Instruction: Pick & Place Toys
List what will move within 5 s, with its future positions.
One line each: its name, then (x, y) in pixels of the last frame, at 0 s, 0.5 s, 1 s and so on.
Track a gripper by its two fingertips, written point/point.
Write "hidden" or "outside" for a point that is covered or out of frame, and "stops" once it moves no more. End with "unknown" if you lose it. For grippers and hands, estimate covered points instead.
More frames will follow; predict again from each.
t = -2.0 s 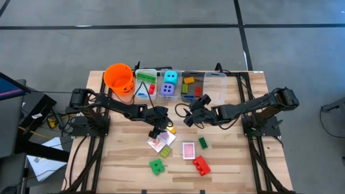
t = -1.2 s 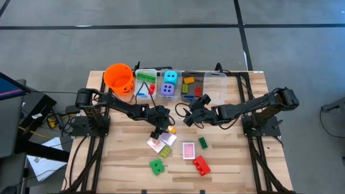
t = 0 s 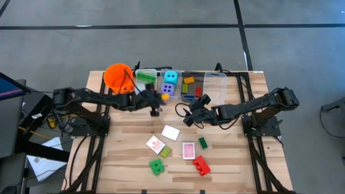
small yellow block: (165, 96) (151, 79) hidden hidden (141, 90) stops
robot's left gripper: (163, 94)/(164, 99) (142, 76)/(146, 81) (143, 77)/(149, 83) (161, 108)/(160, 117) (164, 119)/(162, 130) (162, 109)/(162, 120) stops
robot's right gripper: (183, 108)/(189, 101) (183, 108)/(189, 101) (183, 108)/(189, 101) (180, 114)/(186, 106) (178, 123)/(182, 115) (176, 139)/(179, 130) stops

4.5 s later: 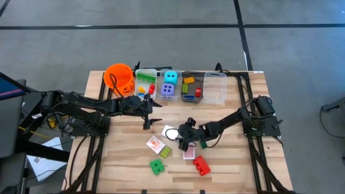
robot's right gripper: (176, 138)/(179, 130) (175, 139)/(177, 131) (174, 138)/(177, 129) (174, 138)/(177, 129) (174, 138)/(177, 129) (174, 138)/(177, 129) (176, 142)/(177, 133) (175, 143)/(177, 135) (172, 141)/(174, 132) (174, 144)/(175, 136) (175, 148)/(177, 137)

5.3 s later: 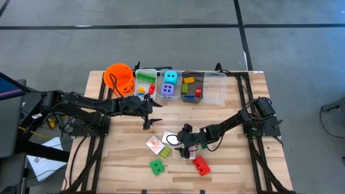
purple and white card box: (170, 138) (172, 137) (173, 136) (174, 134) (174, 133) (174, 132) (174, 129) (173, 129) stops
robot's left gripper: (162, 107)/(162, 119) (165, 104)/(165, 117) (167, 101)/(167, 114) stops
robot's right gripper: (174, 148)/(176, 137) (175, 144)/(178, 133) (175, 141)/(178, 130) (176, 138)/(179, 127) (176, 139)/(179, 127) (176, 137)/(179, 126) (177, 134)/(179, 123) (177, 138)/(179, 128) (179, 142)/(181, 131) (179, 136)/(180, 125) (178, 134)/(178, 122)

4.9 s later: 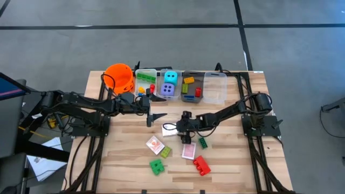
robot's right gripper: (178, 134)/(178, 122) (178, 134)/(177, 123) (176, 134)/(175, 123) (173, 130)/(172, 119) (173, 130)/(172, 119) (173, 129)/(172, 118) (169, 135)/(167, 124) (169, 139)/(167, 128) (170, 141)/(168, 130) stops

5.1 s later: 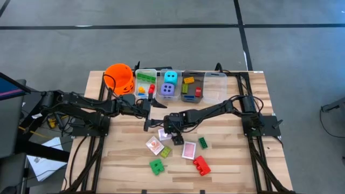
purple and white card box: (167, 134) (169, 134) (169, 131) (169, 124) (170, 101) hidden hidden (217, 90) stops
robot's left gripper: (167, 106)/(166, 119) (167, 106)/(166, 119) (151, 97)/(151, 110) (144, 96)/(145, 110) (141, 90)/(144, 103) (135, 87)/(139, 100) (131, 86)/(135, 99) (134, 88)/(137, 101) (145, 94)/(147, 108) (149, 87)/(153, 100) (149, 88)/(153, 99)
robot's right gripper: (172, 139)/(171, 129) (174, 138)/(173, 128) (176, 136)/(175, 126) (173, 129)/(173, 119) (179, 108)/(183, 98) (188, 98)/(195, 90) (208, 91)/(217, 86) (216, 88)/(226, 86) (212, 87)/(223, 83) (196, 95)/(207, 86) (198, 119)/(209, 110)

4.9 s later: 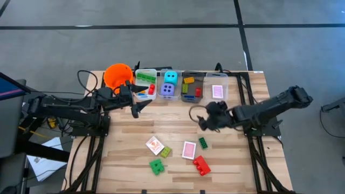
dark green brick: (203, 143) (203, 143) (203, 143) (203, 143) (203, 143) (203, 143) (203, 143) (201, 139) (198, 132) (193, 127) (181, 128)
robot's left gripper: (149, 88)/(153, 99) (149, 88)/(153, 99) (149, 87)/(152, 99) (150, 88)/(153, 100) (150, 89)/(154, 100) (150, 89)/(154, 100) (150, 89)/(154, 100) (150, 89)/(154, 100) (150, 87)/(153, 98) (151, 89)/(153, 99) (162, 107)/(162, 117)
robot's right gripper: (197, 115)/(207, 106) (200, 132)/(210, 123) (194, 149)/(205, 141) (198, 150)/(211, 144) (199, 151)/(212, 145) (198, 151)/(211, 146) (198, 149)/(208, 145) (200, 145)/(205, 144) (197, 140)/(203, 138) (193, 130)/(197, 126) (177, 132)/(181, 126)

